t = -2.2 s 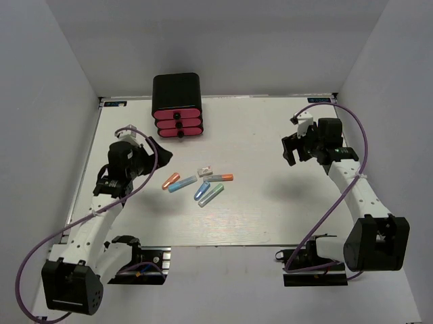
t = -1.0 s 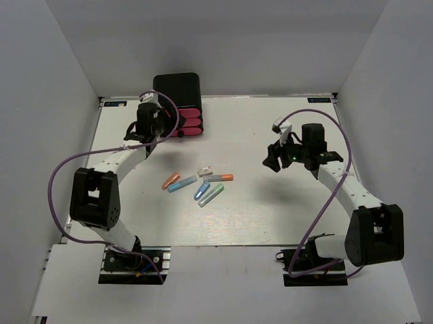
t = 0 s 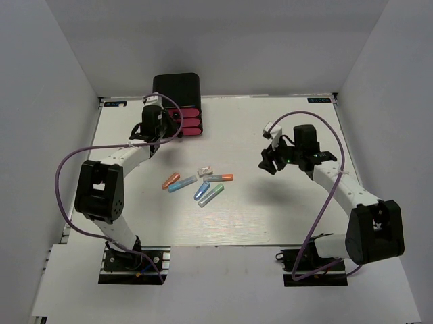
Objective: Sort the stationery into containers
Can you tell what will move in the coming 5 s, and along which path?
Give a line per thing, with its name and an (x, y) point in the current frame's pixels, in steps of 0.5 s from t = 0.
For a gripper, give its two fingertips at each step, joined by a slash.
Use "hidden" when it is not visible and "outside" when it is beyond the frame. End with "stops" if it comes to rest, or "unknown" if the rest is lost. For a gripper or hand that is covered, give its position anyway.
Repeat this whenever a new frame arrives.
orange-capped highlighter: (219, 178) (219, 178) (219, 178) (219, 178) (219, 178) (219, 178) (218, 177) (214, 157) (199, 122) (177, 115) (177, 131)
robot's left gripper: (174, 125)/(177, 124) (167, 123)/(180, 118) (169, 118)/(181, 114) (172, 114)/(180, 111) (169, 130)/(177, 127) (160, 138)/(177, 132) (151, 153)/(169, 147) (161, 174)/(177, 166) (174, 184)/(184, 169) (175, 187)/(182, 170) (178, 193)/(185, 177)
robot's right gripper: (259, 165)/(267, 155) (254, 169)/(261, 157) (254, 169)/(262, 157) (254, 169)/(262, 157) (249, 175)/(253, 160) (233, 185)/(232, 167) (228, 180)/(226, 170) (231, 176)/(230, 172) (206, 111)/(207, 105) (181, 118)/(182, 112) (184, 121)/(187, 106)

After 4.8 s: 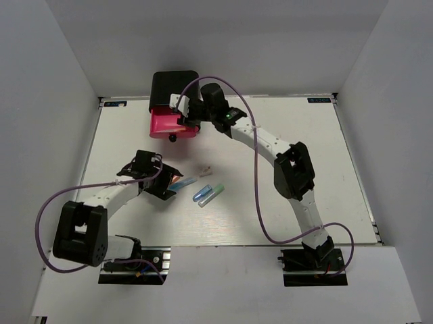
blue-capped highlighter: (182, 184) (182, 183) (183, 183) (185, 192) (182, 192) (183, 129) (176, 121) (177, 127) (177, 132) stops
green-capped highlighter: (211, 195) (211, 195) (211, 195) (215, 198) (219, 201) (219, 201) (219, 201) (219, 201) (219, 201) (224, 198) (222, 185)
short blue translucent tube: (202, 193) (202, 193) (202, 193) (206, 198) stops
robot's left gripper: (176, 192)/(182, 175) (181, 192)/(188, 177) (182, 190)/(187, 177) (174, 198)/(177, 188) (170, 191)/(173, 185) (169, 127)/(170, 119) (164, 122)/(166, 115) (156, 116)/(164, 97) (136, 141)/(153, 127) (142, 166)/(157, 152) (160, 181)/(171, 165)
robot's right gripper: (179, 120)/(181, 105) (202, 124)/(207, 108) (223, 142)/(228, 127) (229, 150)/(234, 134) (236, 168)/(241, 152) (242, 179)/(242, 177) (241, 186)/(243, 174) (231, 198)/(232, 183) (215, 202)/(222, 192) (215, 195)/(221, 189) (227, 187)/(231, 183)

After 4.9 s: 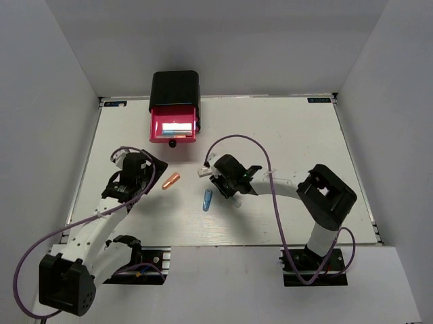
blue-capped highlighter: (177, 132) (177, 132) (177, 132) (178, 132) (179, 128) (181, 119) hidden hidden hidden hidden hidden
green-capped highlighter: (229, 196) (201, 157) (174, 121) (176, 125) (179, 126) (181, 117) hidden hidden hidden hidden hidden
robot's left gripper: (154, 180)/(166, 164) (170, 178)/(178, 163) (173, 175)/(178, 158) (173, 167)/(178, 151) (174, 159)/(178, 144) (174, 145)/(178, 127) (171, 133)/(174, 114) (173, 141)/(175, 133) (177, 130)/(180, 116) (180, 122)/(181, 115) (179, 129)/(180, 122)
robot's right gripper: (223, 191)/(227, 187) (202, 148)/(204, 142) (166, 119)/(167, 113) (170, 121)/(176, 103) (214, 117)/(224, 100) (231, 136)/(241, 120) (237, 140)/(247, 126) (241, 147)/(250, 133) (242, 148)/(251, 135) (243, 147)/(253, 134) (240, 162)/(245, 145)

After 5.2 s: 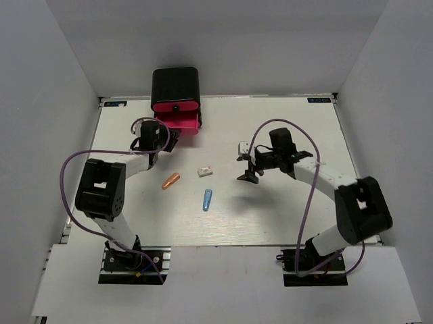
white eraser: (205, 171) (205, 171) (205, 171) (204, 165) (188, 124) (189, 124) (189, 125) hidden hidden hidden hidden
robot's left gripper: (176, 139)/(179, 130) (166, 141)/(172, 131) (156, 169)/(170, 161) (160, 183)/(174, 175) (171, 182)/(176, 176) (176, 166)/(179, 160) (183, 147)/(183, 145) (185, 130)/(185, 128) (183, 125)/(183, 123) (182, 135)/(184, 124) (178, 130)/(179, 124)
robot's right gripper: (237, 178)/(237, 160) (213, 173)/(209, 156) (209, 176)/(206, 163) (209, 170)/(207, 164) (189, 113)/(190, 106) (191, 125)/(193, 112) (196, 112)/(197, 111) (225, 129)/(225, 128) (235, 138)/(235, 137) (237, 141)/(237, 140) (239, 142)/(239, 141)

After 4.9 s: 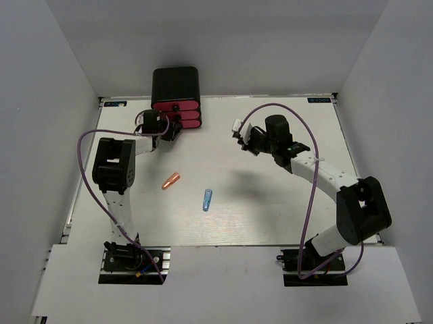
short blue translucent tube: (208, 200) (208, 200) (208, 200) (208, 200) (206, 200) (197, 168) hidden hidden hidden (185, 128) (185, 128)
short orange translucent tube: (171, 181) (171, 181) (171, 181) (171, 181) (171, 181) (171, 181) (171, 181) (173, 180) (175, 179) (177, 178) (184, 148)
robot's left gripper: (178, 130)/(180, 124) (178, 135)/(179, 129) (173, 152)/(179, 139) (156, 152)/(162, 144) (145, 172)/(159, 163) (152, 185)/(165, 178) (155, 187)/(169, 181) (156, 185)/(170, 180) (164, 178)/(179, 176) (173, 175)/(178, 175) (179, 146)/(181, 146)
robot's right gripper: (239, 142)/(239, 141) (235, 156)/(237, 145) (229, 182)/(221, 165) (212, 201)/(199, 190) (210, 198)/(205, 196) (201, 171)/(199, 166) (186, 122)/(186, 117) (187, 129)/(187, 122) (192, 133)/(193, 121) (215, 124)/(220, 111) (234, 138)/(240, 126)

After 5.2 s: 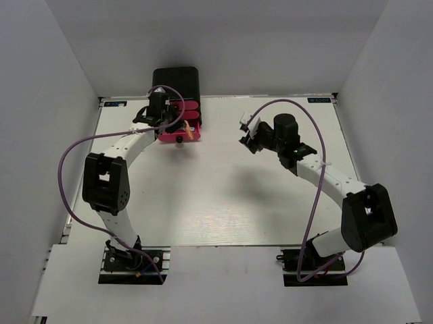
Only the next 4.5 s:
short orange translucent tube: (188, 130) (185, 124) (182, 127) (177, 128) hidden hidden hidden hidden hidden hidden
robot's left gripper: (183, 125)/(185, 124) (180, 123)/(181, 121) (174, 125)/(175, 123) (173, 133)/(175, 121) (173, 125)/(173, 125) (177, 151)/(177, 151) (178, 149)/(180, 139) (180, 143)/(181, 129) (179, 143)/(181, 127) (184, 151)/(191, 136)
robot's right gripper: (240, 140)/(247, 128) (247, 140)/(254, 129) (250, 140)/(257, 129) (252, 141)/(259, 130) (253, 147)/(259, 137) (253, 148)/(258, 137) (254, 148)/(260, 137) (255, 149)/(261, 139) (256, 148)/(262, 138) (255, 158)/(267, 139)

